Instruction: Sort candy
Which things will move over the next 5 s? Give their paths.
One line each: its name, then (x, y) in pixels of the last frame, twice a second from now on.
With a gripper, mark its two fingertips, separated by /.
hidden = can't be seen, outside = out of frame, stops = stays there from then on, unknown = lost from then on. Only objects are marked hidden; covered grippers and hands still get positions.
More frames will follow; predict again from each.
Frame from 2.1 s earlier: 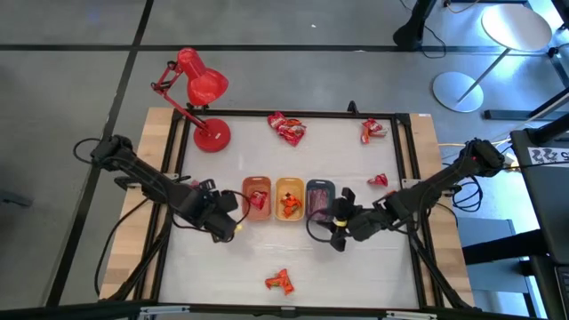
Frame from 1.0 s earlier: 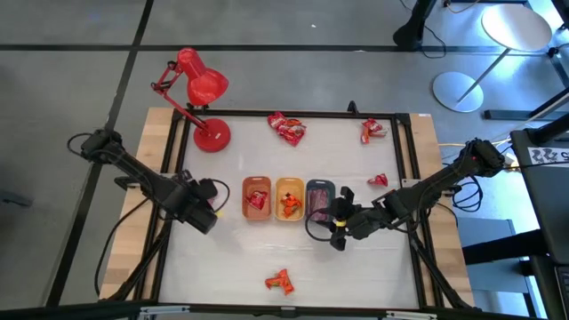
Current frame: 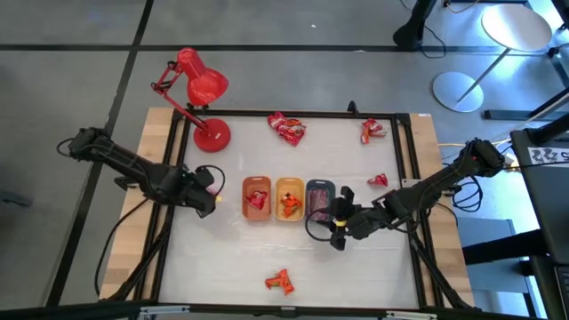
robot's left gripper: (200, 186)/(206, 195) (200, 187)/(206, 195) (199, 187)/(205, 196) (198, 190)/(204, 199) (188, 188)/(191, 199) (188, 188)/(191, 199) (187, 189)/(192, 199) (186, 192)/(190, 202) (184, 195)/(189, 205) (192, 190)/(199, 198) (192, 192)/(200, 199)

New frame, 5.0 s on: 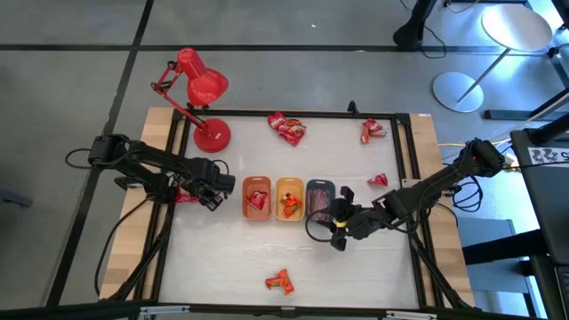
red candy packet: (186, 196) (186, 196) (192, 198) (193, 198) (193, 198) (193, 198) (196, 200) (200, 201) hidden hidden (252, 208)
robot's left gripper: (192, 192)/(200, 199) (193, 198)/(199, 203) (204, 203)/(204, 203) (202, 201)/(202, 201) (205, 197)/(209, 203) (200, 192)/(207, 201) (194, 194)/(201, 201) (201, 198)/(202, 199) (221, 198)/(221, 199) (246, 193)/(247, 194) (261, 193)/(261, 193)

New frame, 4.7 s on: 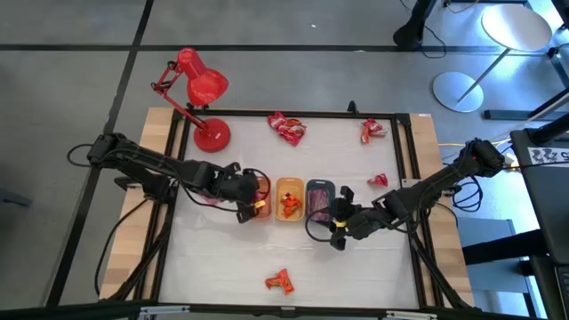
robot's left gripper: (255, 194)/(255, 194) (267, 195)/(267, 196) (271, 197)/(271, 198) (264, 195)/(265, 196) (261, 199)/(262, 202) (258, 196)/(261, 206) (256, 193)/(259, 201) (225, 204)/(227, 209) (222, 218)/(223, 223) (220, 240)/(220, 245) (214, 247)/(215, 252)
robot's right gripper: (317, 221)/(319, 211) (316, 222)/(318, 212) (316, 226)/(318, 216) (317, 226)/(318, 216) (317, 226)/(318, 216) (318, 229)/(319, 219) (317, 229)/(319, 219) (316, 248)/(316, 241) (303, 265)/(303, 265) (280, 290)/(279, 283) (276, 294)/(274, 274)

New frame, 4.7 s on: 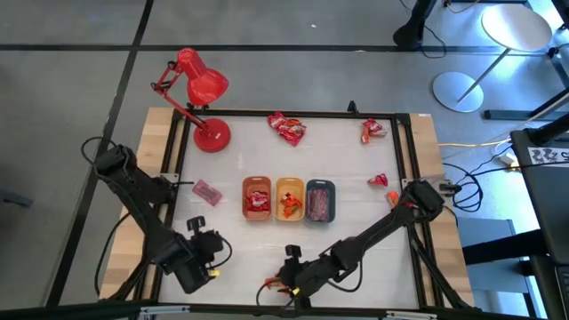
robot's left gripper: (216, 244)/(217, 249) (214, 247)/(215, 252) (214, 246)/(215, 251) (213, 244)/(214, 248) (213, 246)/(214, 251) (216, 255)/(216, 259) stops
robot's right gripper: (278, 289)/(276, 276) (276, 294)/(275, 274) (278, 290)/(277, 274) (274, 286)/(274, 278) (268, 273)/(268, 266) (281, 211)/(284, 206) (290, 191)/(294, 187) (290, 193)/(294, 188) (286, 196)/(294, 186) (286, 242)/(290, 227) (290, 288)/(291, 271)

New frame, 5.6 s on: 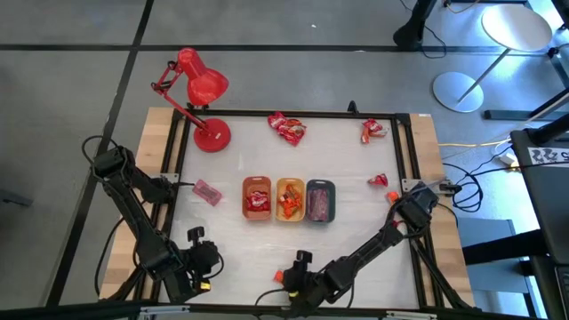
orange candy: (285, 282) (280, 272) (274, 262) hidden hidden hidden hidden (289, 200) stops
robot's left gripper: (218, 257)/(218, 261) (218, 257)/(218, 261) (218, 257)/(218, 261) (218, 257)/(218, 261) (218, 257)/(218, 261) (218, 257)/(218, 261) (218, 257)/(219, 262) (222, 253)/(223, 257) (223, 215)/(226, 219) (229, 193)/(231, 197) (228, 190)/(232, 198)
robot's right gripper: (284, 286)/(287, 271) (282, 279)/(283, 275) (272, 260)/(273, 257) (288, 202)/(289, 199) (291, 189)/(292, 187) (289, 191)/(294, 183) (280, 200)/(286, 191) (292, 248)/(294, 244) (320, 245)/(320, 244) (336, 225)/(337, 225) (350, 209)/(350, 209)

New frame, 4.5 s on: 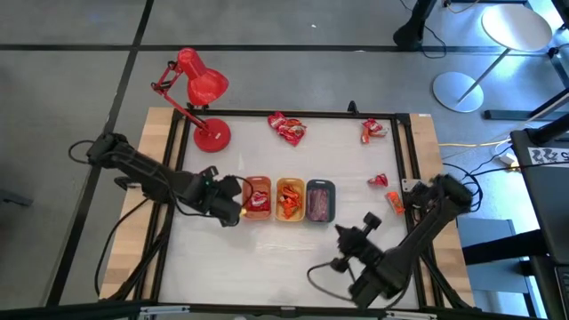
robot's left gripper: (229, 193)/(231, 197) (228, 190)/(232, 198) (212, 191)/(220, 198) (213, 196)/(221, 202) (212, 197)/(220, 203) (215, 201)/(215, 201) (220, 200)/(220, 200) (219, 198)/(220, 198) (217, 195)/(224, 200) (214, 198)/(220, 203) (216, 200)/(216, 200)
robot's right gripper: (336, 225)/(337, 225) (350, 209)/(350, 209) stops

